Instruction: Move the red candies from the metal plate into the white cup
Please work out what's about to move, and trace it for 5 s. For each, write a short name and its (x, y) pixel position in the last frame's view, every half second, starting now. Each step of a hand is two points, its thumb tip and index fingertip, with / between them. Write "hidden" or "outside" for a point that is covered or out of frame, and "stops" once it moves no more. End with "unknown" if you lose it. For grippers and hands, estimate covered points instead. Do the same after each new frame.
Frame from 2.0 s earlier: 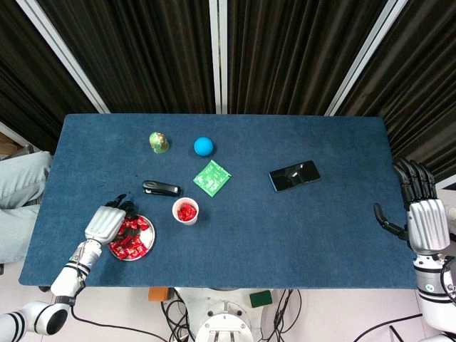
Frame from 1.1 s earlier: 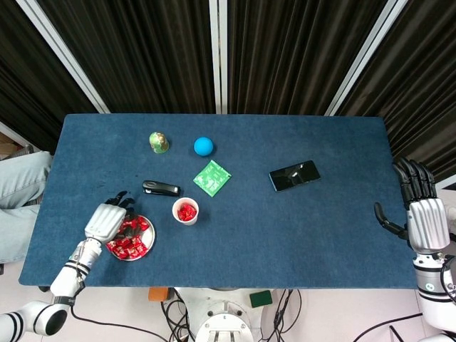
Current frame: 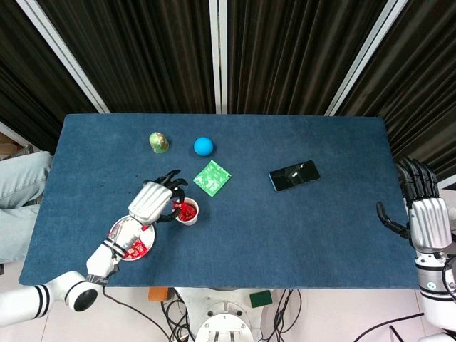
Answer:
red wrapped candy: (142, 224) (142, 224) (142, 224) (142, 224) (142, 224) (142, 224) (141, 224) (140, 227) (139, 227) (138, 219) (156, 207)
left robot hand: (178, 210)/(181, 201) (179, 212)/(188, 197) (167, 210)/(176, 191) (133, 227)/(140, 212) (137, 229)/(143, 216) (137, 229)/(143, 217) (137, 228)/(140, 217) (136, 231)/(142, 219) (135, 231)/(141, 219) (135, 223)/(140, 213) (152, 210)/(157, 201)
right robot hand: (379, 203)/(398, 163) (379, 203)/(398, 163) (380, 202)/(399, 162) (375, 204)/(392, 164) (373, 205)/(388, 165) (373, 205)/(388, 165) (372, 205)/(386, 165) (372, 205)/(386, 165) (373, 204)/(388, 165) stops

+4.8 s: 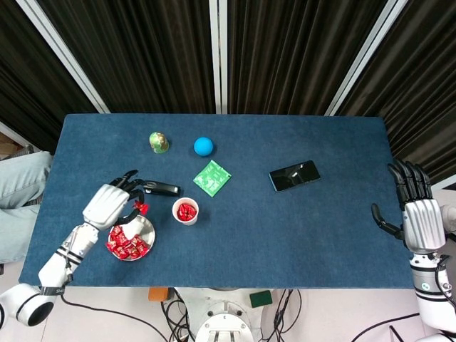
red wrapped candy: (141, 207) (178, 207) (182, 209) stops
red wrapped candy: (113, 244) hidden hidden hidden (113, 244) (113, 244) (113, 244) (112, 243) (111, 243) (110, 239) (119, 224)
left robot hand: (138, 211)/(142, 201) (175, 209)/(180, 200) (175, 210)/(183, 195) (164, 214)/(174, 195) (124, 231)/(132, 211) (112, 246)/(118, 227) (112, 251)/(117, 233) (113, 250)/(117, 234) (112, 249)/(115, 235) (112, 245)/(115, 234) (118, 228)/(120, 218)

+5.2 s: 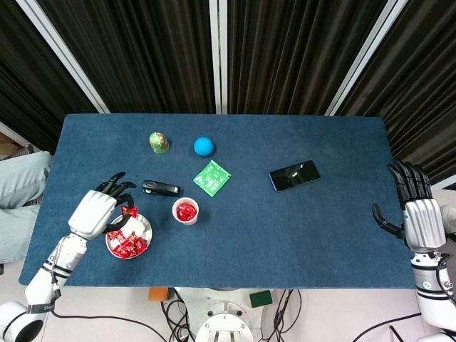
red wrapped candy: (129, 212) (171, 205) (182, 207) stops
left robot hand: (128, 216)/(131, 205) (169, 209)/(174, 199) (180, 212)/(185, 202) (176, 211)/(185, 195) (152, 211)/(162, 194) (119, 230)/(126, 212) (109, 239)/(114, 222) (112, 240)/(117, 224) (112, 240)/(116, 224) (111, 239)/(114, 224) (110, 238)/(113, 226)

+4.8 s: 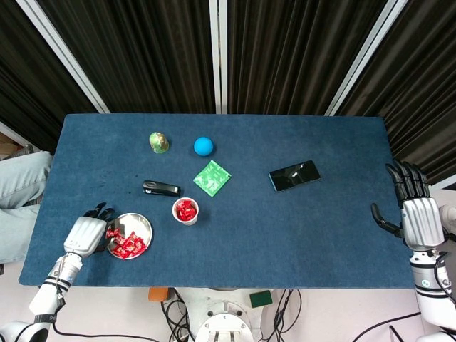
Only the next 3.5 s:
red wrapped candy: (113, 233) (113, 232) (135, 215) (165, 207) (184, 209) stops
left robot hand: (110, 239)/(113, 226) (111, 237)/(113, 226) (132, 220)/(135, 209) (162, 211)/(165, 202) (181, 215)/(184, 206) (181, 216)/(185, 207) (178, 215)/(185, 202) (142, 213)/(148, 194)
right robot hand: (373, 204)/(388, 165) (374, 204)/(388, 165) (373, 204)/(387, 165) (375, 204)/(390, 165) (379, 204)/(396, 165) (379, 204)/(395, 165) (379, 204)/(395, 165) (384, 208)/(399, 168)

